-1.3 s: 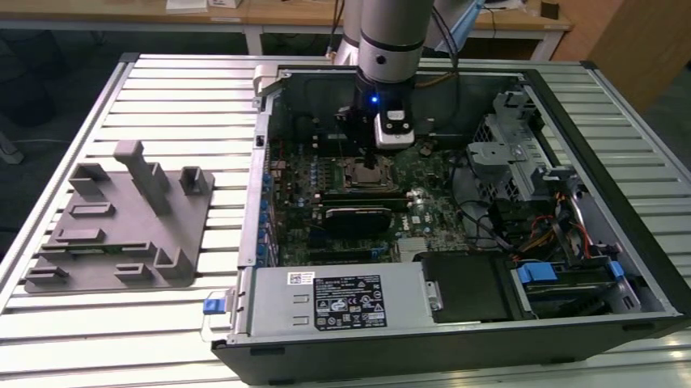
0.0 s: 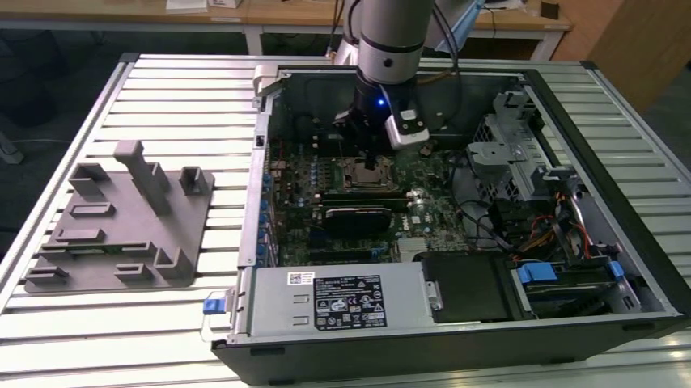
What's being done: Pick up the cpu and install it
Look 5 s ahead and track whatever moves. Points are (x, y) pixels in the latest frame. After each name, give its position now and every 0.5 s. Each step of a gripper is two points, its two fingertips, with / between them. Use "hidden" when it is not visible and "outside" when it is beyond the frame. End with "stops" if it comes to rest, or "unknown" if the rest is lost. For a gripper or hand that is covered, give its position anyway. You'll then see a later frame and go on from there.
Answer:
gripper: (369, 166)/(369, 166) (369, 166)/(369, 166) (369, 166)/(369, 166) (370, 166)/(370, 166) (370, 166)/(370, 166) (368, 167)/(367, 167) (366, 168)/(366, 168) (363, 169)/(363, 169) (359, 170)/(359, 170) (355, 172)/(355, 171) (353, 173)/(353, 173)

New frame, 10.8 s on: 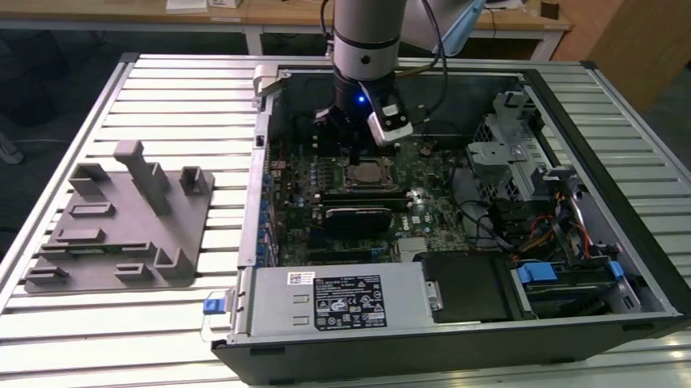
gripper: (354, 161)/(354, 161) (355, 161)/(355, 161) (360, 161)/(360, 161) (366, 161)/(366, 161) (370, 161)/(370, 161) (370, 161)/(370, 161) (370, 160)/(370, 160) (370, 160)/(370, 160) (368, 160)/(368, 160) (364, 160)/(364, 160) (357, 160)/(357, 160)

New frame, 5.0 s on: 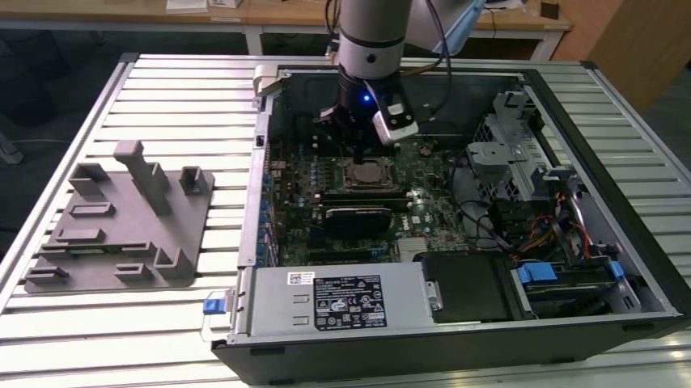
gripper: (357, 160)/(357, 160) (350, 161)/(349, 161) (343, 161)/(343, 161) (338, 161)/(337, 161) (336, 161)/(336, 161) (336, 160)/(335, 160) (336, 157)/(336, 157) (336, 154)/(336, 154) (336, 152)/(336, 151) stops

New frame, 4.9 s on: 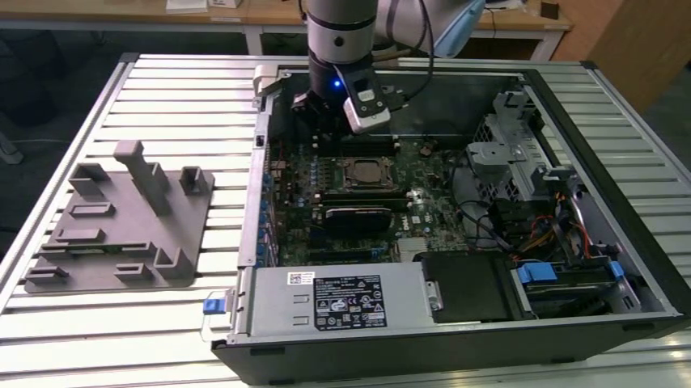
gripper: (336, 148)/(335, 148) (334, 145)/(334, 145) (331, 143)/(331, 142) (330, 139)/(329, 139) (328, 136)/(328, 136) (328, 132)/(327, 132) (330, 132)/(329, 132) (333, 132)/(333, 132) (335, 132)/(335, 132) (337, 132)/(336, 132) (342, 133)/(341, 133)

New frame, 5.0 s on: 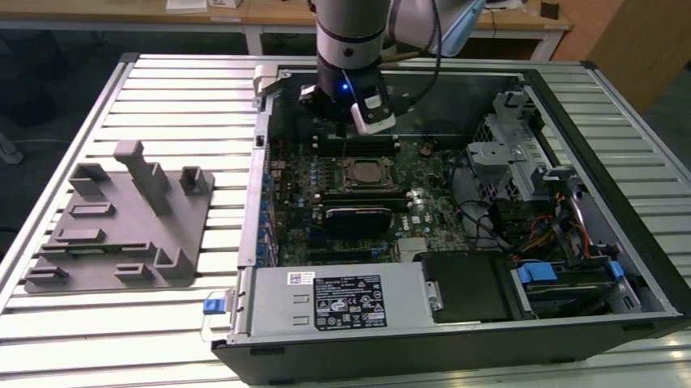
metal CPU socket lever: (344, 149) (361, 151) stops
gripper: (342, 133)/(341, 133) (346, 133)/(346, 133) (347, 134)/(347, 134) (350, 135)/(350, 135) (354, 136)/(354, 136) (358, 138)/(357, 138) (360, 140)/(360, 140) (362, 142)/(361, 142) (363, 143)/(363, 143) stops

